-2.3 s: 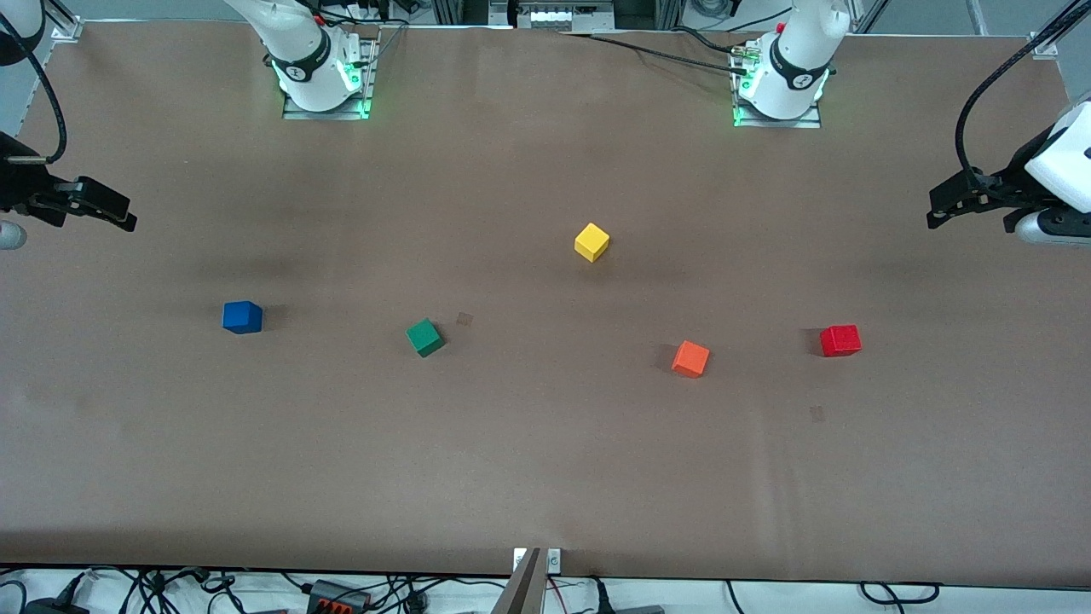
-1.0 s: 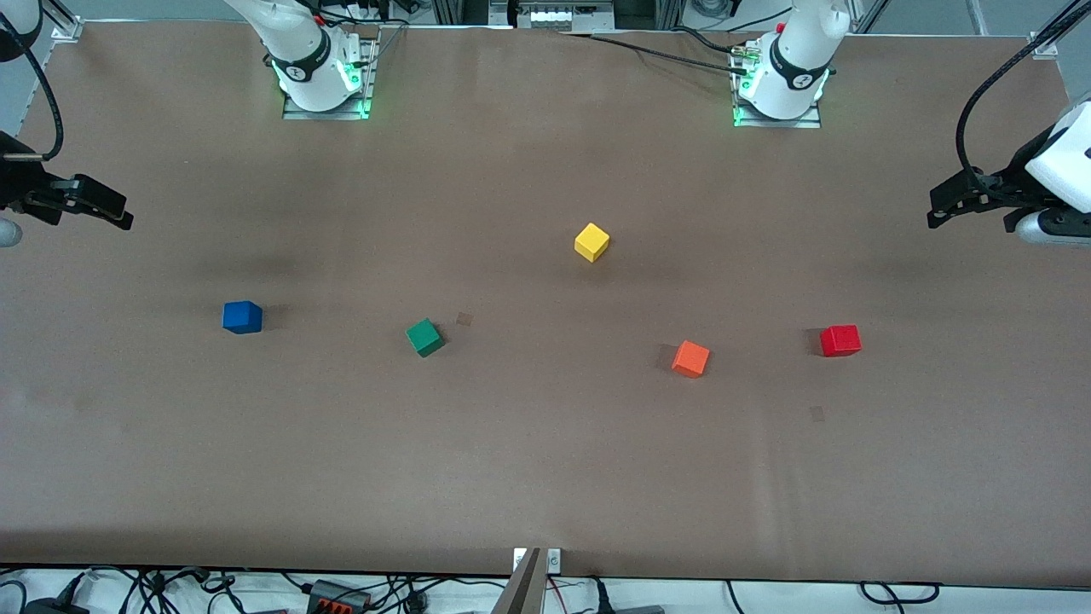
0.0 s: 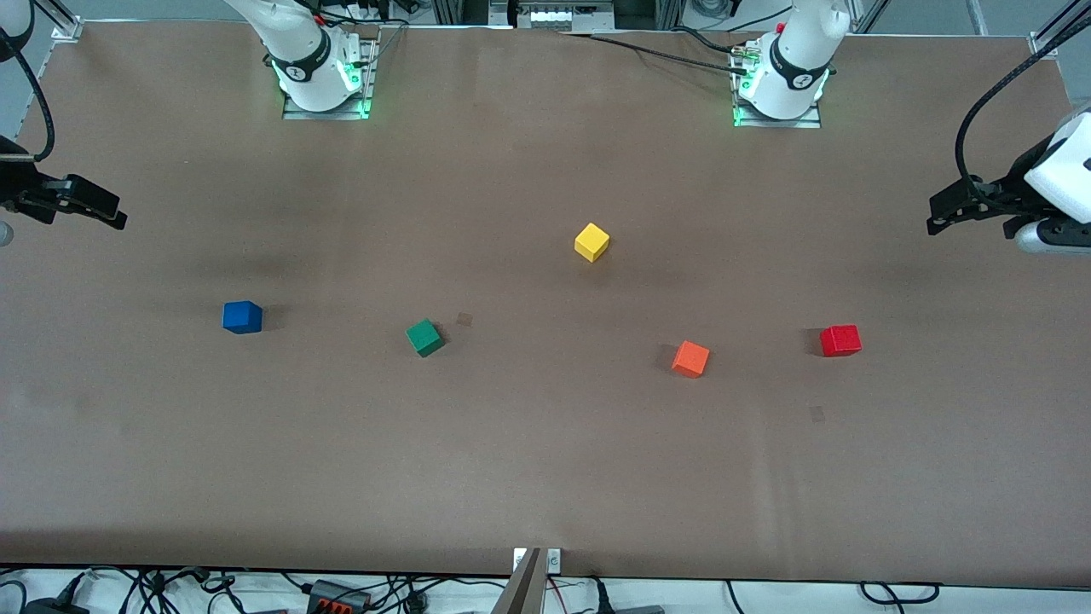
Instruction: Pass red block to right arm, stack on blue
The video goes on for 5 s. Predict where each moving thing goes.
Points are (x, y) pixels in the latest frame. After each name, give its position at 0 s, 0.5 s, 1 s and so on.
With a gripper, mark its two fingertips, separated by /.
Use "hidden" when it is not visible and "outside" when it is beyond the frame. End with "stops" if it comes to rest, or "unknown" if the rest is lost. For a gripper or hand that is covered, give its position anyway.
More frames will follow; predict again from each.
red block: (840, 341) (840, 341) (840, 341) (840, 341) (840, 341) (839, 341) (837, 341) (857, 344) (872, 336) (850, 318) (745, 307)
robot's left gripper: (931, 229)/(1001, 233) (910, 259)/(975, 263) (878, 313)/(935, 315) (861, 337)/(913, 338) (832, 349)/(879, 349) (822, 344)/(867, 344) (823, 341)/(857, 342) (842, 347)/(869, 346) (857, 336)/(887, 338) (839, 313)/(869, 326) (768, 287)/(783, 314)
robot's right gripper: (55, 218)/(120, 223) (59, 219)/(124, 224) (68, 222)/(132, 225) (73, 224)/(137, 228) (73, 225)/(137, 228) (68, 227)/(132, 230) (64, 232)/(129, 235) (108, 233)/(163, 233) (217, 251)/(259, 245) (342, 268)/(369, 260) (393, 272)/(409, 267)

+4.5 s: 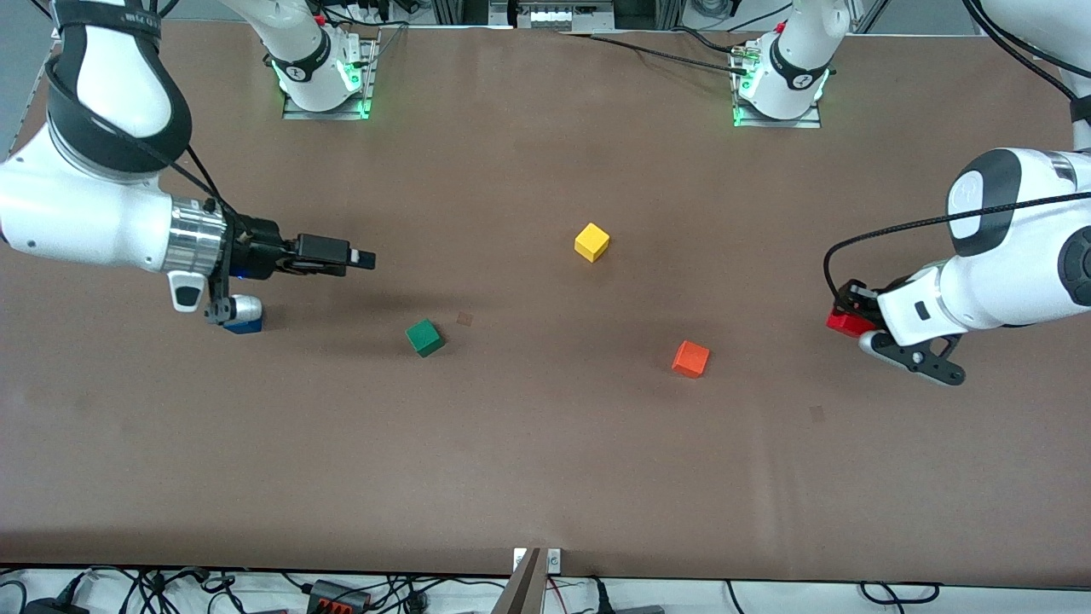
red block: (849, 317) (739, 307) (629, 296) (534, 285) (482, 273) (475, 271) (468, 270) (465, 269) (464, 270) (454, 276) (444, 281)
robot's left gripper: (836, 310)/(866, 324) (762, 285)/(776, 314) (640, 272)/(641, 310) (525, 271)/(531, 309) (482, 261)/(490, 297) (472, 259)/(482, 295) (468, 258)/(477, 295) (461, 256)/(471, 294) (461, 257)/(471, 294) (461, 257)/(471, 295) (488, 263)/(508, 327)
robot's right gripper: (346, 269)/(372, 262) (395, 272)/(410, 266) (426, 276)/(429, 271) (438, 281)/(433, 278) (446, 275)/(434, 269) (453, 279)/(439, 270) (458, 281)/(445, 274) (478, 273)/(463, 265) (483, 273)/(472, 267) stops

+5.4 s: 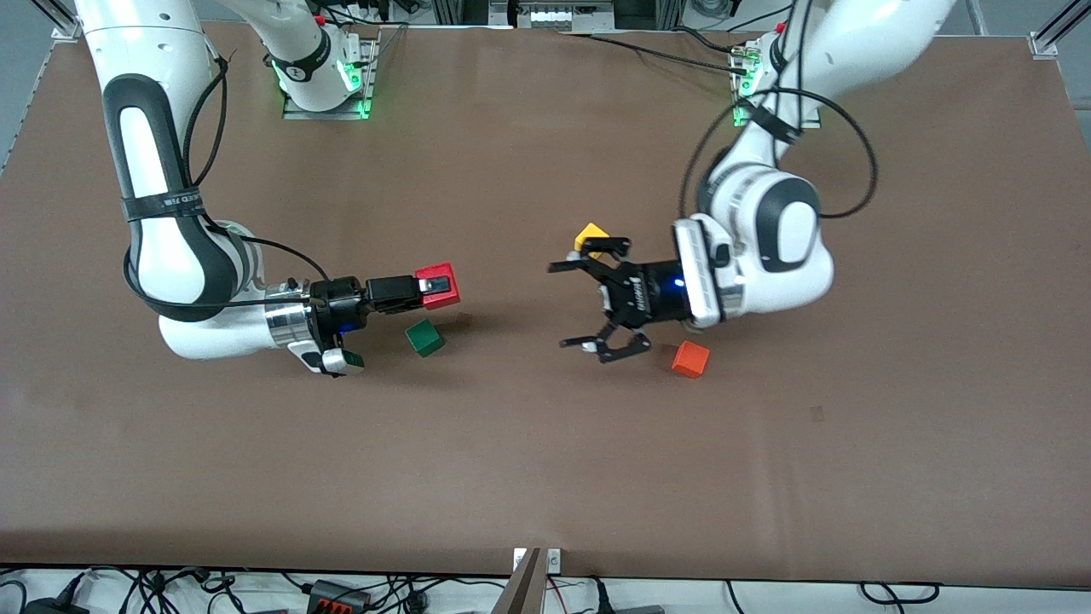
red block: (436, 285) (379, 290) (279, 300) (204, 302) (203, 308) (205, 308) (209, 306) (216, 304) (221, 303) (227, 306) (229, 307)
robot's left gripper: (546, 271)/(559, 341) (641, 267)/(639, 338) (717, 231)/(701, 299) (759, 206)/(745, 268) (809, 227)/(825, 277) (835, 229)/(888, 263) (883, 229)/(950, 238) (917, 232)/(983, 235) (908, 231)/(974, 235) (901, 227)/(968, 232) (899, 227)/(967, 233)
robot's right gripper: (452, 288)/(450, 281) (382, 293)/(393, 285) (271, 303)/(292, 296) (190, 305)/(216, 300) (199, 315)/(227, 312) (195, 312)/(223, 309) (202, 310)/(230, 309) (204, 308)/(232, 307) (212, 307)/(239, 306) stops

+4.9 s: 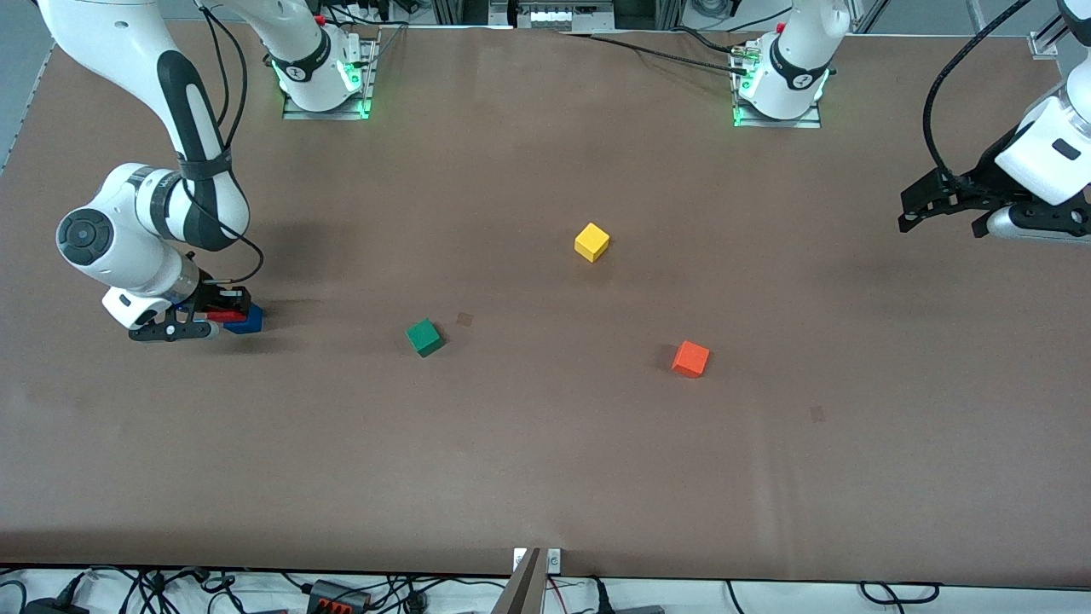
robot's left gripper: (902, 227)/(970, 232) (884, 227)/(952, 232) stops
robot's right gripper: (215, 312)/(242, 311) (212, 313)/(245, 312) (195, 313)/(243, 311) (162, 290)/(214, 288) (101, 253)/(162, 254) (81, 252)/(146, 254) (56, 256)/(121, 257) (40, 259)/(108, 262) (58, 240)/(123, 243) stops

